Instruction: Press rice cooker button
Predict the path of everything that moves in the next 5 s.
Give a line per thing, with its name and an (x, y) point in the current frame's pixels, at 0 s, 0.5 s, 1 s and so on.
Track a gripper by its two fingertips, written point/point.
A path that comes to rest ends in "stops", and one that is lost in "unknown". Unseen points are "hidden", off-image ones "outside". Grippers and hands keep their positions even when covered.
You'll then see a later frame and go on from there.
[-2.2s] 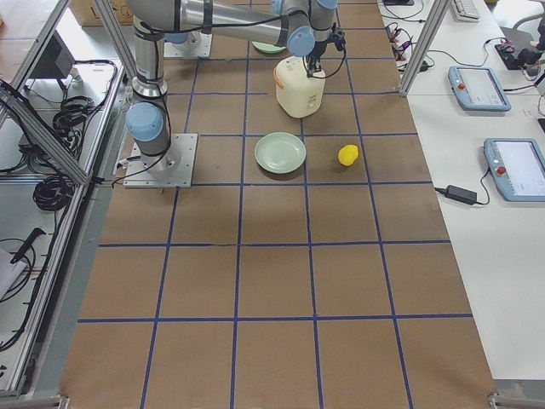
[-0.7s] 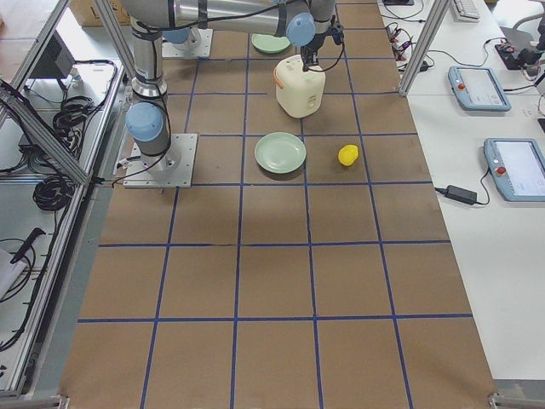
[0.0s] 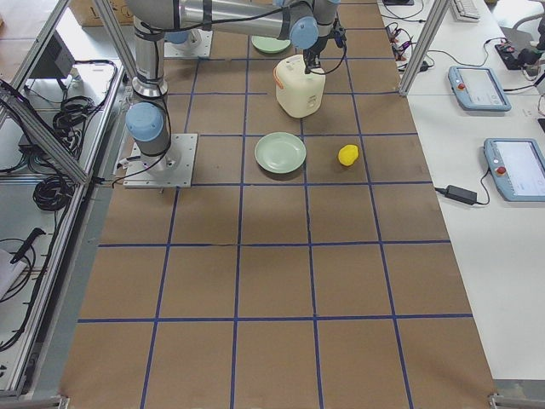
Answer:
cream rice cooker with hinged lid: (300, 87) (300, 87) (300, 87) (300, 87) (300, 87) (300, 87) (300, 87) (299, 86) (299, 85) (298, 79) (298, 73)
robot's right gripper: (307, 72)/(307, 72) (307, 74)/(307, 74) (311, 75)/(311, 75) (313, 75)/(313, 75) (313, 77)/(313, 77) (313, 77)/(313, 77) (313, 77)/(313, 77) (312, 73)/(312, 74) (312, 63)/(313, 65) (319, 47)/(325, 62) (323, 40)/(329, 57)

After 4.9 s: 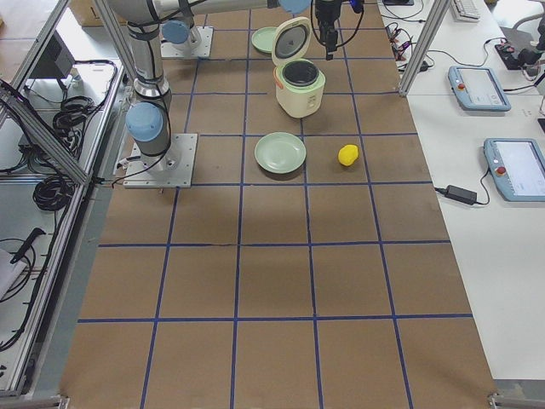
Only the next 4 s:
robot's right gripper: (323, 43)/(329, 59) (323, 36)/(328, 53) (324, 38)/(329, 55) (308, 40)/(313, 58) (300, 45)/(304, 63) (298, 48)/(303, 65) (291, 52)/(295, 70) stops

